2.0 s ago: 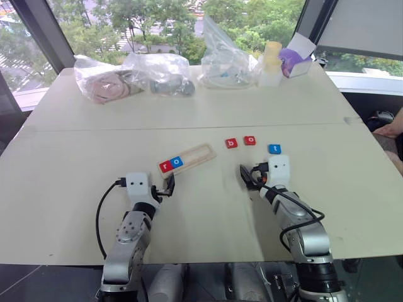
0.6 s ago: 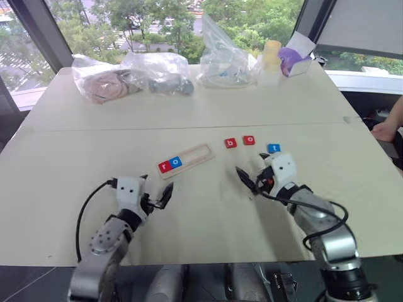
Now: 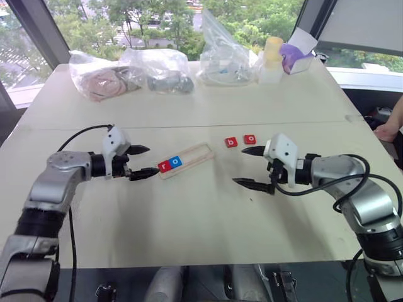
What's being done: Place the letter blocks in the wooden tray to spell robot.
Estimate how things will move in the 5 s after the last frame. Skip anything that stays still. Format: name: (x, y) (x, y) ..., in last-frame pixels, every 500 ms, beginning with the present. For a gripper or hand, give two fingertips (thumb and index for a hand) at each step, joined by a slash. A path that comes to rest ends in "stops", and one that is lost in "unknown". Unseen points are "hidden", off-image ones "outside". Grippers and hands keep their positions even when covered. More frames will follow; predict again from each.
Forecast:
wooden tray: (186, 160) (185, 160) (193, 171) (201, 183) (210, 199) (211, 206) (206, 206) (208, 206) (206, 206) (210, 206) (209, 205)
red letter r block: (164, 166) (164, 165) (172, 175) (180, 184) (188, 197) (187, 204) (182, 204) (184, 204) stops
blue letter o block: (175, 162) (174, 161) (186, 171) (197, 180) (209, 196) (208, 203) (203, 203) (205, 203) (203, 203) (207, 203) (207, 202)
red letter b block: (230, 142) (230, 141) (231, 142) (231, 142) (231, 142) (229, 142) (222, 141) (225, 142) (222, 141) (239, 143) (267, 187)
red letter o block: (249, 139) (249, 138) (250, 139) (250, 139) (249, 140) (248, 139) hidden hidden hidden (239, 137) (237, 137)
left gripper: (150, 149)/(160, 170) (164, 157)/(169, 179) (171, 166)/(175, 189) (178, 175)/(181, 198) (187, 188)/(187, 213) (182, 194)/(181, 220) (157, 191)/(158, 220) (158, 181)/(165, 207) (166, 173)/(174, 201) (169, 169)/(178, 197) (173, 164)/(181, 192)
right gripper: (241, 151)/(232, 179) (239, 154)/(229, 182) (241, 153)/(230, 182) (243, 152)/(232, 181) (244, 152)/(232, 180) (243, 148)/(229, 175) (238, 133)/(217, 150) (230, 135)/(211, 144) (226, 138)/(216, 143) (242, 139)/(232, 146) (271, 182)/(261, 190)
human hand: (374, 131)/(379, 139) (374, 130)/(380, 138) (374, 130)/(379, 139) (374, 131)/(379, 140) (372, 131)/(377, 141) (369, 131)/(375, 141) (360, 126)/(367, 135) (363, 127)/(369, 136) (361, 126)/(368, 137) (368, 129)/(375, 138) (367, 128)/(374, 137)

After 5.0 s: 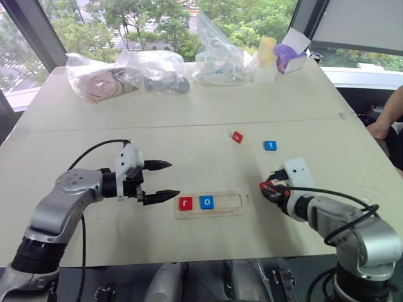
red letter b block: (267, 187) (266, 189) (267, 189) (265, 189) (237, 197) (223, 201) (222, 201) (221, 201) stops
right gripper: (271, 182)/(261, 190) (288, 169)/(269, 187) (268, 176)/(269, 204) (264, 181)/(265, 196) (235, 188)/(236, 204) (223, 193)/(222, 208) (222, 186)/(220, 203) (221, 153)/(215, 179) (238, 134)/(227, 149) (241, 132)/(232, 140) (242, 131)/(231, 138)

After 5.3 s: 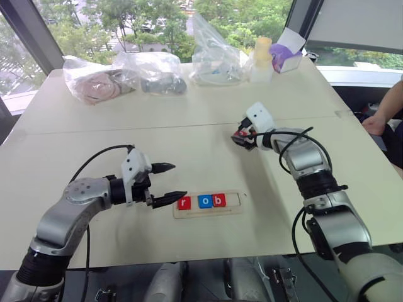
red letter o block: (240, 135) (242, 134) (245, 133) (248, 131) (268, 165) (272, 192) (273, 193) (273, 193) (252, 191) (242, 193) (236, 197)
left gripper: (176, 166)/(188, 193) (177, 166)/(189, 192) (178, 165)/(190, 191) (179, 165)/(191, 191) (182, 165)/(193, 192) (186, 164)/(196, 191) (185, 161)/(195, 189) (182, 158)/(193, 186) stops
right gripper: (243, 131)/(231, 137) (247, 130)/(234, 139) (250, 129)/(240, 138) (253, 128)/(245, 137) (273, 159)/(259, 169) (278, 181)/(256, 195) (277, 176)/(272, 200) (270, 183)/(272, 200) (249, 183)/(251, 198) (239, 186)/(240, 200) (232, 189)/(234, 204)

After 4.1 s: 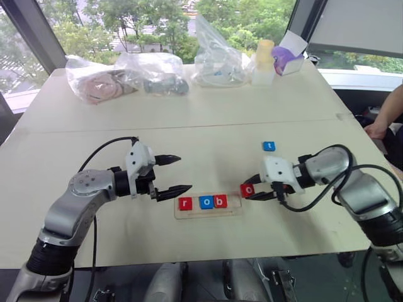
blue letter o block: (206, 202) (206, 202) (205, 202) (202, 202) (198, 202) stops
red letter b block: (220, 201) (219, 201) (219, 201) (216, 201) (212, 202) stops
red letter o block: (247, 190) (241, 194) (234, 197) (229, 199) (224, 199) (224, 200) (225, 203) (225, 204) (224, 203) (223, 200) (222, 199)
right gripper: (244, 183)/(246, 198) (237, 186)/(239, 201) (231, 190)/(232, 205) (226, 191)/(227, 207) (221, 192)/(223, 207) (221, 192)/(223, 209) (222, 179)/(225, 206) (224, 180)/(229, 209) (222, 182)/(225, 210) (219, 180)/(222, 208) (229, 167)/(230, 196)

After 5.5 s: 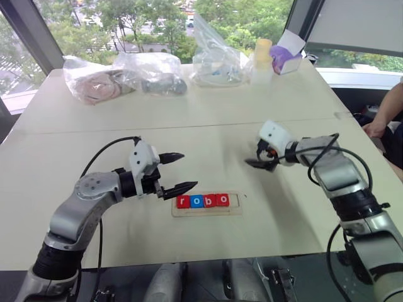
blue letter t block: hidden hidden hidden (277, 182) (278, 193) (277, 193) (275, 188) (262, 191) (247, 196) (237, 199) (234, 199)
left gripper: (185, 155)/(198, 182) (186, 155)/(199, 182) (187, 155)/(200, 181) (187, 157)/(201, 183) (189, 157)/(202, 184) (191, 165)/(200, 195) (190, 171)/(197, 203) (189, 171)/(195, 203) (188, 170)/(194, 202) stops
right gripper: (259, 143)/(245, 161) (267, 142)/(252, 152) (274, 140)/(258, 143) (285, 174)/(270, 180) (297, 168)/(279, 185) (286, 173)/(279, 197) (275, 179)/(273, 195) (261, 184)/(261, 199) (246, 189)/(247, 204) (235, 192)/(236, 207) (232, 191)/(233, 207)

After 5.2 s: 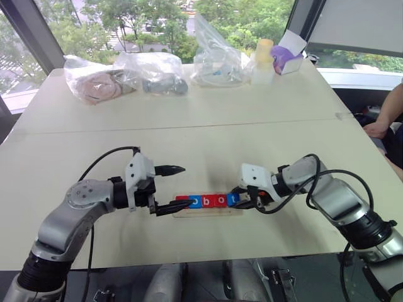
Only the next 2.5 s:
red letter r block: (182, 202) (183, 205) (184, 208) (184, 212) stops
right gripper: (231, 191)/(231, 206) (234, 186)/(233, 204) (237, 179)/(236, 201) (241, 172)/(239, 198) (241, 167)/(239, 193) (243, 163)/(241, 189)

